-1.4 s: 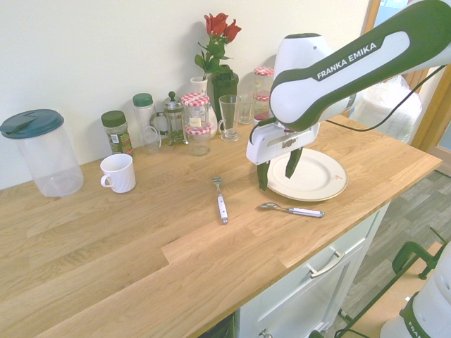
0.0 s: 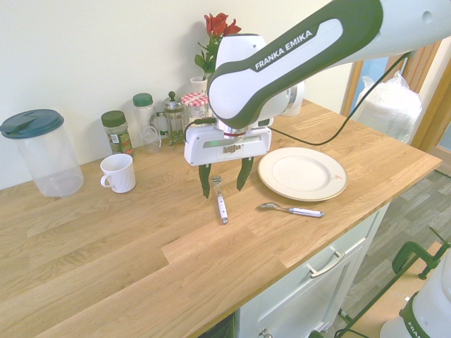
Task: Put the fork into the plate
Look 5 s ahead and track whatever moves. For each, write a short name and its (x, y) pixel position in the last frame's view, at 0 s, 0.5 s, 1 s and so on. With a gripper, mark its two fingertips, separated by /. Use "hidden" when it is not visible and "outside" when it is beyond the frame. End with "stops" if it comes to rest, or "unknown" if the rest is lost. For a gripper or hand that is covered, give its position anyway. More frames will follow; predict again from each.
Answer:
white-handled fork: (221, 201) (221, 201) (221, 201) (221, 201) (222, 199) (224, 199) (245, 186) (285, 181) (294, 181) (301, 183) (303, 182)
robot gripper: (207, 198)/(239, 190) (209, 208)/(241, 201) (208, 215)/(240, 207) (214, 213)/(236, 208) (220, 212)/(231, 209) (221, 210)/(229, 208) (242, 196)/(250, 194) (281, 189)/(289, 187) (291, 189)/(299, 189) (298, 191)/(306, 191) (299, 191)/(308, 191)

